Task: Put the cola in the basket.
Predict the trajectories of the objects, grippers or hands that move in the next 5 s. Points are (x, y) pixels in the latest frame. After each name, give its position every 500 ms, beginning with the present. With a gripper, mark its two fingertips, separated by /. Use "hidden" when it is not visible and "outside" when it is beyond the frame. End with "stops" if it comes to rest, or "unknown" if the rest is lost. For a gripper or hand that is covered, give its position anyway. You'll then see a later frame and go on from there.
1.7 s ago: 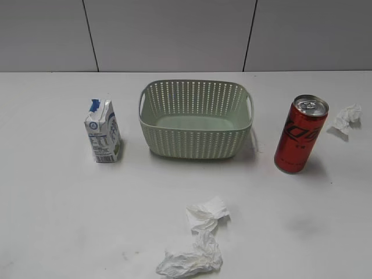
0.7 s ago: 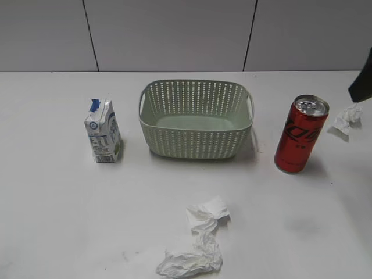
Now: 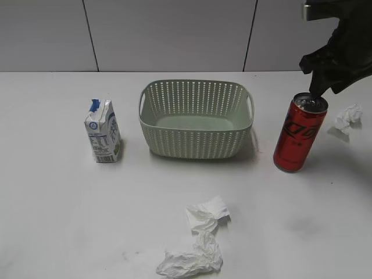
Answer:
red cola can: (299, 133) (296, 127) (293, 123) stops
robot's right gripper: (316, 95)/(334, 91) (333, 74)/(333, 74) (343, 36)/(354, 35) outside outside outside outside outside outside (318, 63)/(352, 59) (284, 97)/(318, 93)

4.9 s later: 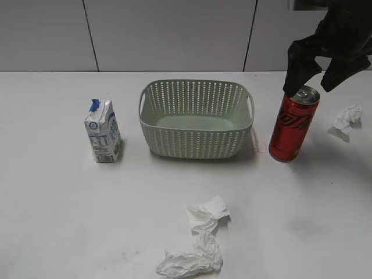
red cola can: (293, 123) (293, 123) (294, 117) (289, 87) (250, 40) (205, 89) (199, 109) stops
robot's right gripper: (289, 92)/(322, 89) (281, 112)/(313, 107) (283, 116)/(309, 112) (284, 74)/(310, 70) (231, 21)/(258, 13) (191, 88)/(213, 76) (186, 108)/(208, 95) (167, 62)/(197, 51) outside outside outside

